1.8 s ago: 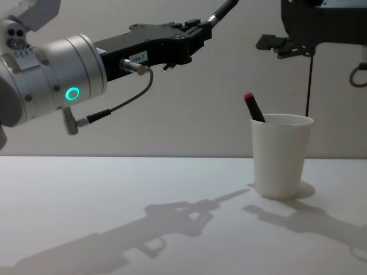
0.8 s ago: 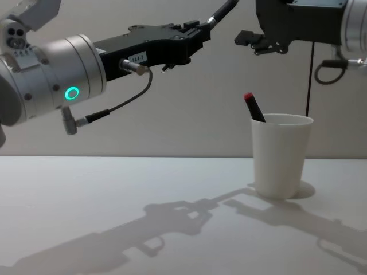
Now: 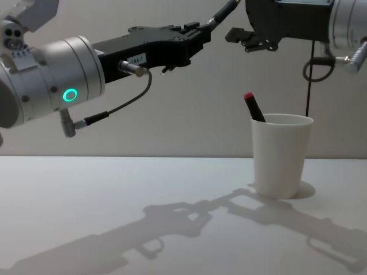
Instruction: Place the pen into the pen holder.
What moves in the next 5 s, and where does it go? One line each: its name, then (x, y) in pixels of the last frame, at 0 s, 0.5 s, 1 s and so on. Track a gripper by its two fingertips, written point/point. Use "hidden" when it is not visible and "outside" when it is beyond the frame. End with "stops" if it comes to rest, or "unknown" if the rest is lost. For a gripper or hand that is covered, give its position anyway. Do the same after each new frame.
black and silver pen: (202, 36) (200, 36) (200, 35) (200, 34) (201, 34) (201, 33) (201, 33) (202, 35) (203, 36) (203, 37) (213, 31)
left gripper: (197, 28)/(208, 32) (196, 29)/(207, 33) (195, 27)/(206, 32) (196, 27)/(207, 31) (196, 27)/(208, 31) (197, 26)/(208, 30) (197, 25)/(208, 29) (197, 25)/(208, 29) (196, 25)/(210, 29) (192, 24)/(216, 30) (184, 24)/(225, 32)
right gripper: (229, 36)/(215, 0) (227, 36)/(213, 0) (223, 36)/(210, 0) (225, 36)/(211, 0) (225, 33)/(212, 0) (223, 27)/(210, 0) (220, 20)/(211, 1) (218, 15)/(213, 5) (219, 16)/(214, 5) (219, 17)/(214, 6) (230, 10)/(224, 3)

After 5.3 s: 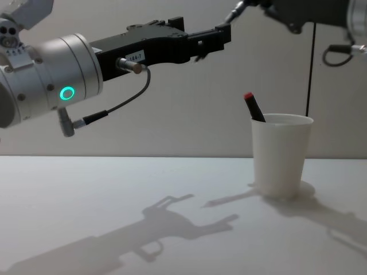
black and silver pen: (228, 21) (284, 6) (321, 19) (313, 40) (302, 59) (292, 73) hidden hidden hidden hidden hidden
left gripper: (181, 24)/(228, 33) (181, 24)/(228, 33) (181, 24)/(228, 33) (181, 24)/(228, 33) (181, 24)/(228, 33) (181, 24)/(228, 33) (181, 24)/(228, 33) (181, 24)/(228, 33) (181, 24)/(228, 33) (176, 33)/(223, 42) (161, 59)/(209, 70)
right gripper: (246, 0)/(240, 0) (299, 0)/(293, 0) (335, 0)/(330, 0) (323, 11)/(318, 8) (307, 28)/(307, 25) (289, 45)/(298, 45) (279, 52)/(297, 55) (271, 54)/(300, 61) (287, 32)/(323, 43) (303, 21)/(341, 34) (307, 47)/(346, 58)

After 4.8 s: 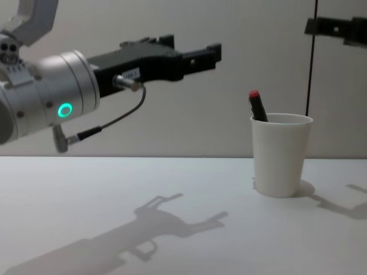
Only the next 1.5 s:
left gripper: (171, 42)/(218, 52) (144, 81)/(192, 95) (121, 106)/(171, 124) (113, 112)/(164, 131)
right gripper: (307, 26)/(346, 38) (308, 74)/(352, 80) (311, 111)/(363, 108) (314, 128)/(366, 121)

